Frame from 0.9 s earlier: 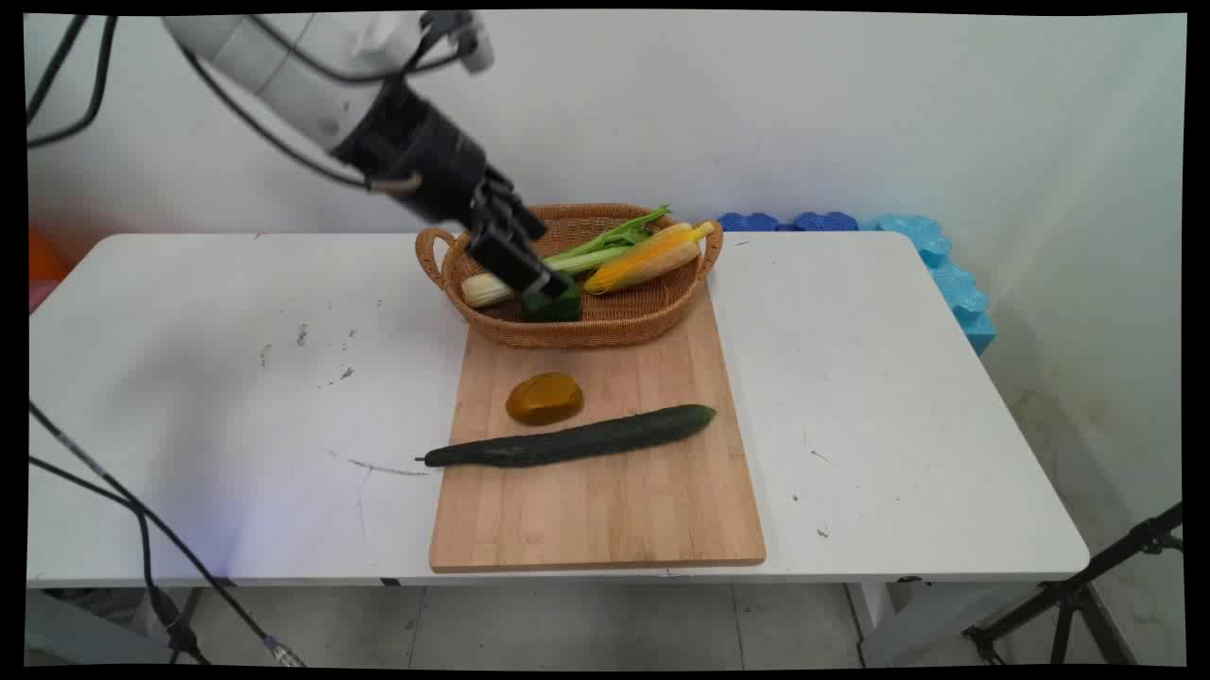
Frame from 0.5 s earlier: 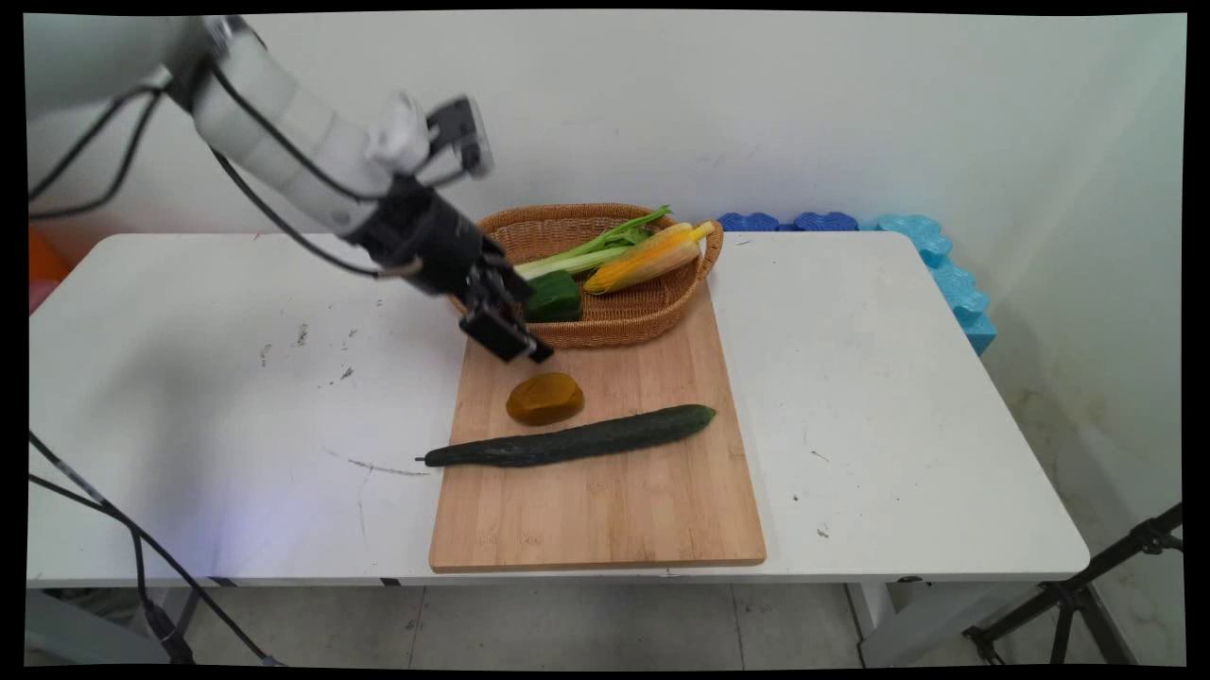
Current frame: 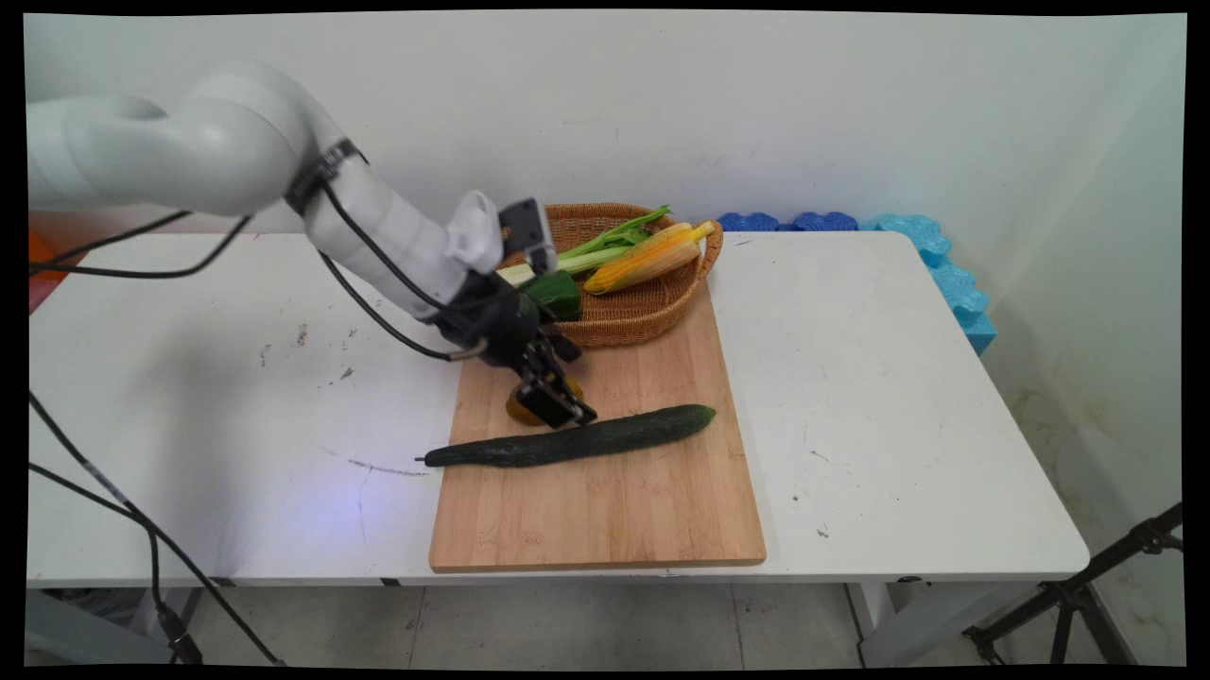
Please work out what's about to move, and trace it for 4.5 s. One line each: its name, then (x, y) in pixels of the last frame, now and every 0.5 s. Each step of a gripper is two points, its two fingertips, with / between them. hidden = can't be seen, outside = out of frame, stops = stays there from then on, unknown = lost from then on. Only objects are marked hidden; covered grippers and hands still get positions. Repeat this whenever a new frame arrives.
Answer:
long dark green cucumber: (571, 440) (571, 440) (571, 440) (571, 441) (557, 421) (532, 361) (517, 277) (516, 235) (529, 245) (535, 251)
black robot gripper: (590, 419)/(577, 355) (608, 437)/(597, 377) (625, 455)/(617, 399) (624, 452)/(624, 412) (613, 426)/(618, 396) (593, 361)/(599, 333) (580, 271)/(581, 249) (578, 225)/(575, 206) (583, 231)/(581, 212) (584, 236)/(584, 217)

